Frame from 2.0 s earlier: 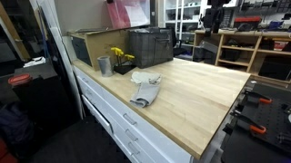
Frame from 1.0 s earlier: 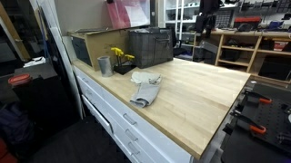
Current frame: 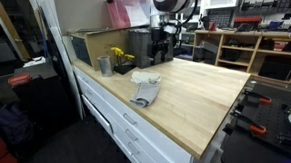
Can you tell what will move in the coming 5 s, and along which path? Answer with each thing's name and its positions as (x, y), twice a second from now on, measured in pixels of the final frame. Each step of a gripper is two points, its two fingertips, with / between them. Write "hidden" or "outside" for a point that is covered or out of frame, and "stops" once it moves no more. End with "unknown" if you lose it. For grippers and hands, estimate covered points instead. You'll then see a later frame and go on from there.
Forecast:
gray folded towel: (145, 94) (145, 94) (145, 94) (145, 94) (145, 95) (151, 93) (165, 88) (179, 84) (188, 82) stops
gripper: (162, 62)/(153, 66) (152, 74)/(143, 78) (150, 90)/(140, 95) (146, 95)/(140, 99) (145, 96)/(143, 97) (146, 96)/(146, 96) (163, 90)/(162, 91) (178, 85)/(178, 85) (187, 82)/(187, 82) (191, 78)/(186, 81) (176, 67)/(165, 72)

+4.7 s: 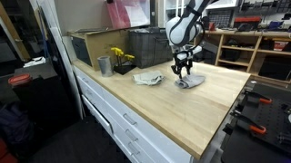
cream crumpled cloth: (149, 78) (149, 78) (149, 78) (149, 78) (146, 80) (136, 85) (129, 89) stops
gripper: (188, 74)/(181, 78) (170, 67)/(158, 70) (160, 71)/(149, 74) (158, 71)/(148, 74) (154, 77)/(148, 79) (137, 83)/(136, 83) (127, 83)/(121, 85) (137, 62)/(126, 67) (164, 62)/(154, 65) (181, 71)/(169, 73) (190, 77)/(180, 79)

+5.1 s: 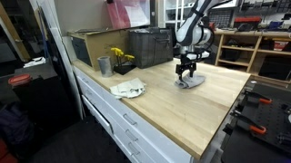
gray folded towel: (190, 81) (190, 82) (186, 84) (182, 84) (185, 83) (196, 81) (199, 81) stops
gripper: (191, 77)/(181, 80) (192, 83)/(184, 88) (187, 88)/(176, 92) (179, 87)/(166, 88) (184, 88)/(171, 87) (195, 85)/(183, 83) (195, 77)/(185, 73) (194, 68)/(182, 64) (201, 72)/(187, 70) (200, 72)/(186, 71) (205, 67)/(193, 68)

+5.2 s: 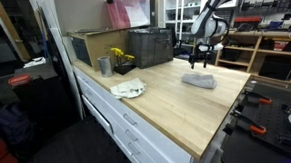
gray folded towel: (199, 81) (199, 81) (199, 81) (198, 80) (198, 80) (196, 81) (191, 84) (190, 88) (190, 88) (190, 87) (190, 84)
gripper: (204, 67)/(193, 69) (206, 74)/(198, 76) (211, 76)/(206, 77) (210, 78)/(209, 78) (203, 77)/(203, 77) (194, 76)/(194, 76) (190, 78)/(190, 80) (189, 72)/(186, 76) (191, 71)/(183, 74) (190, 78)/(180, 80) (189, 78)/(184, 79)

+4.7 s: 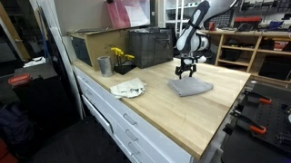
gray folded towel: (190, 86) (191, 83) (193, 79) (197, 76) stops
gripper: (190, 78)/(181, 80) (189, 78)/(185, 79) (195, 72)/(194, 72) (209, 74)/(206, 74) (213, 69)/(204, 69) (212, 69)/(200, 68) (214, 73)/(202, 72) (213, 73)/(202, 72) (209, 75)/(200, 72) (210, 75)/(202, 71) (209, 73)/(201, 70)

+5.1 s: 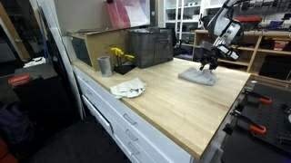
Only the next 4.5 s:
gray folded towel: (198, 77) (199, 77) (198, 77) (194, 77) (188, 78) (184, 78) (179, 87) (177, 91) stops
gripper: (208, 73)/(201, 70) (205, 72)/(203, 71) (199, 69)/(199, 69) (178, 69)/(177, 69) (170, 67)/(169, 67) (167, 64)/(167, 64) (162, 73)/(161, 74) (169, 70)/(163, 71) (181, 72)/(172, 73) (190, 77)/(179, 79)

